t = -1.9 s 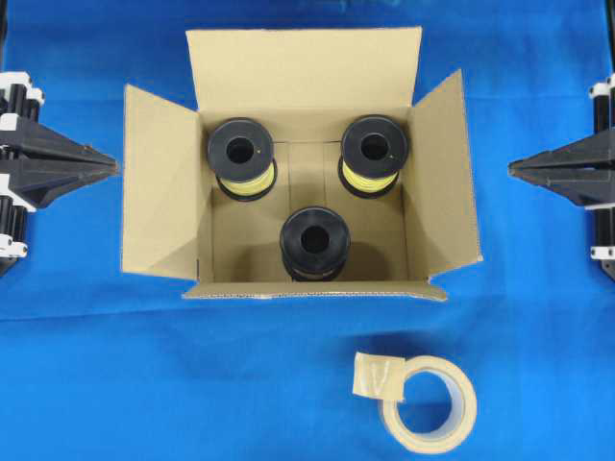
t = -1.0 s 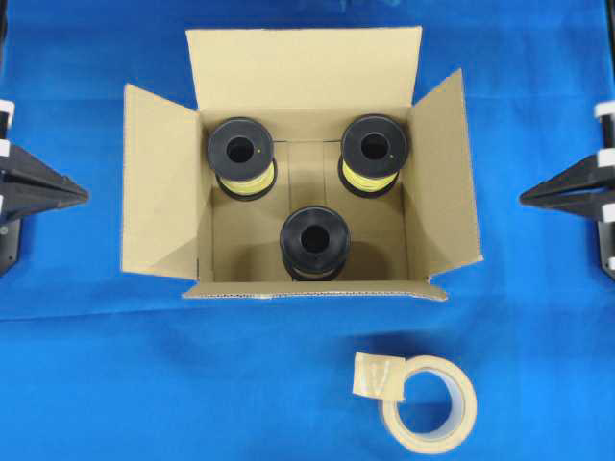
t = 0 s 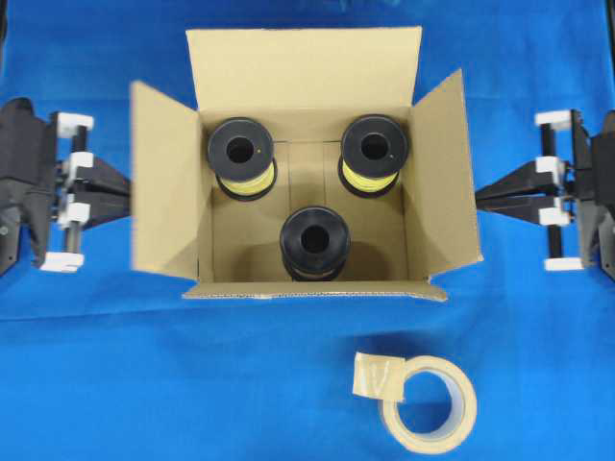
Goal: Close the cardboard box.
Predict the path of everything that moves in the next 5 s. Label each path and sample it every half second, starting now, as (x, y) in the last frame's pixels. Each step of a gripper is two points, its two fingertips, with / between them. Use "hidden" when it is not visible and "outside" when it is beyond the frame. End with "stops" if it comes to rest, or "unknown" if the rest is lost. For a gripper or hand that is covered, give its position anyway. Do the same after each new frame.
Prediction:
robot's left gripper: (154, 204)/(153, 209) (213, 201)/(212, 206) (247, 213)/(247, 217) (265, 208)/(265, 212) (339, 147)/(340, 151) (340, 113)/(341, 117) (341, 115)/(342, 119) (341, 115)/(342, 119) (341, 115)/(342, 119) (341, 118)/(342, 122) (342, 122)/(343, 125)
robot's right gripper: (470, 206)/(469, 198) (402, 205)/(402, 196) (367, 208)/(367, 200) (366, 207)/(366, 199) (366, 207)/(366, 199) (366, 208)/(366, 200) (365, 210)/(366, 203) (389, 232)/(388, 223) (453, 360)/(448, 351) (430, 366)/(426, 357) (412, 257)/(411, 248)

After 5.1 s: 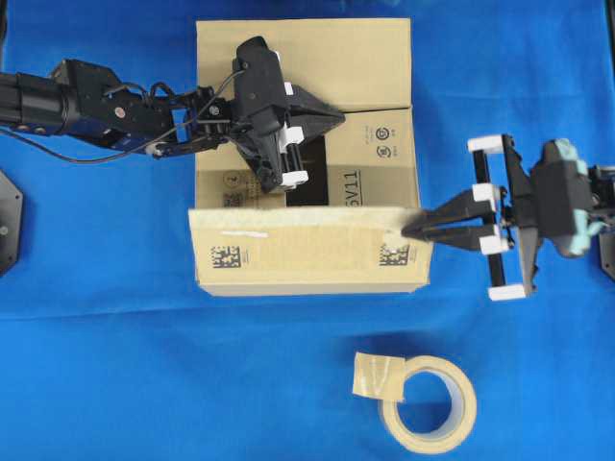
cardboard box: (308, 158) (308, 158) (308, 158) (308, 157) (308, 157) (309, 160) (309, 179) (310, 193) (310, 198) stops
robot's left gripper: (342, 124)/(343, 128) (342, 125)/(343, 129) (342, 125)/(343, 129) (337, 89)/(338, 93) outside outside/(313, 2) (313, 20)/(314, 24) (323, 120)/(324, 124) (311, 184)/(311, 188) (302, 187)/(302, 191) (302, 191)/(302, 195)
robot's right gripper: (410, 240)/(408, 232) (397, 235)/(396, 228) (395, 235)/(395, 228) (394, 236)/(394, 228) (394, 235)/(393, 228) (393, 235)/(393, 227) (393, 235)/(393, 228) (393, 235)/(392, 228) (392, 235)/(392, 228) (389, 217)/(389, 209) (392, 197)/(392, 190)

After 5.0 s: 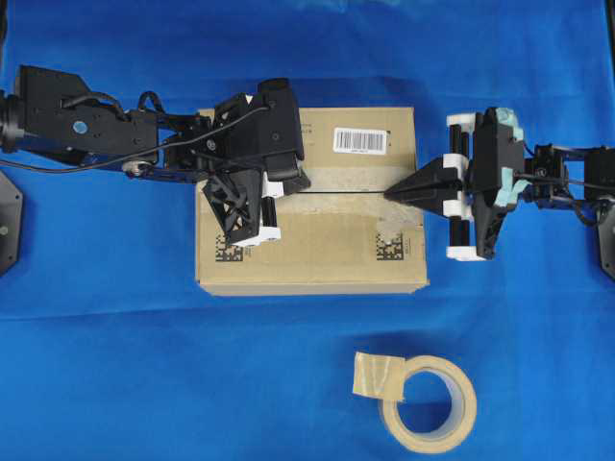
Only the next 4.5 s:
robot's left gripper: (302, 191)/(302, 195) (303, 192)/(303, 196) (293, 193)/(293, 197) (239, 186)/(239, 190) (220, 193)/(220, 197) stops

